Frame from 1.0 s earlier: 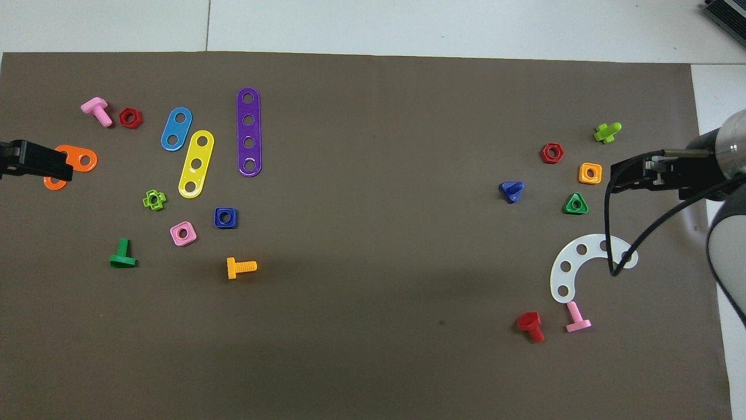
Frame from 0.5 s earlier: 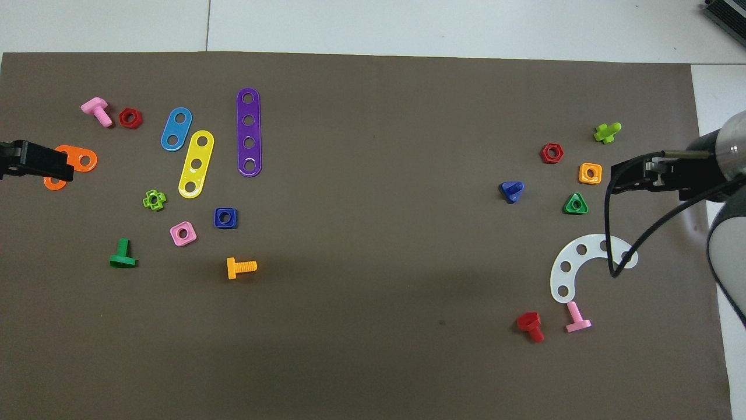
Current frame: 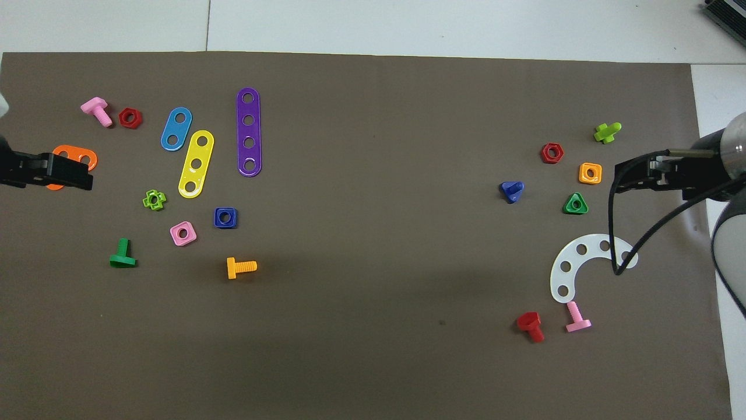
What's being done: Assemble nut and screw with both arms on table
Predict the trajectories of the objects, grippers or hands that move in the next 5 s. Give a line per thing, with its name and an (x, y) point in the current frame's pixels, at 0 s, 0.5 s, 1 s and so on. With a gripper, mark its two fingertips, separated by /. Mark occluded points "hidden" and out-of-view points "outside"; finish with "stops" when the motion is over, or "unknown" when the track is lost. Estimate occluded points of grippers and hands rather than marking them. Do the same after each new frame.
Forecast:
blue square nut: (226, 217) (226, 217) (226, 217) (229, 219) (228, 219) (225, 198) (259, 195) (285, 194) (323, 197) (361, 200) (379, 206)
blue screw: (511, 190) (511, 190) (511, 190) (511, 190) (513, 192) (510, 192) (464, 188) (423, 192) (405, 201) (386, 210) (379, 214)
robot's left gripper: (88, 182)/(25, 180) (205, 201)/(166, 203) (237, 210)/(203, 212) (243, 214)/(217, 215) (236, 215)/(216, 216) (235, 193)/(212, 195) (271, 189)/(247, 193) (308, 181)/(286, 188) (315, 169)/(293, 177) (363, 180)/(342, 189) (387, 197)/(367, 206)
robot's right gripper: (684, 191)/(620, 185) (651, 175)/(594, 171) (595, 165)/(549, 162) (546, 177)/(508, 177) (534, 187)/(506, 188) (523, 188)/(515, 188) (469, 181)/(461, 180) (397, 199)/(388, 198) (391, 208)/(373, 205) (463, 180)/(418, 168) (595, 164)/(541, 153)

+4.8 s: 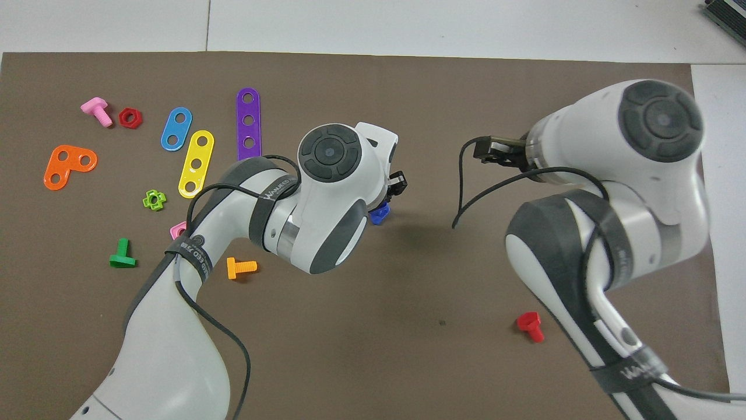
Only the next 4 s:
blue square nut: (379, 203) (380, 209) hidden hidden (381, 223) stops
robot's left gripper: (384, 193)/(364, 202) (386, 201)/(367, 209) (389, 212)/(370, 220) (389, 216)/(371, 225) (392, 198)/(354, 215) (282, 168)/(234, 182) (146, 194)/(95, 194) (65, 193)/(4, 194) (24, 197)/outside
robot's right gripper: (535, 170)/(485, 157) (639, 165)/(582, 156) (670, 175)/(607, 168) (664, 180)/(601, 174) (665, 179)/(602, 173) (667, 178)/(604, 171) (670, 190)/(607, 184) (668, 199)/(605, 193) (667, 199)/(604, 193)

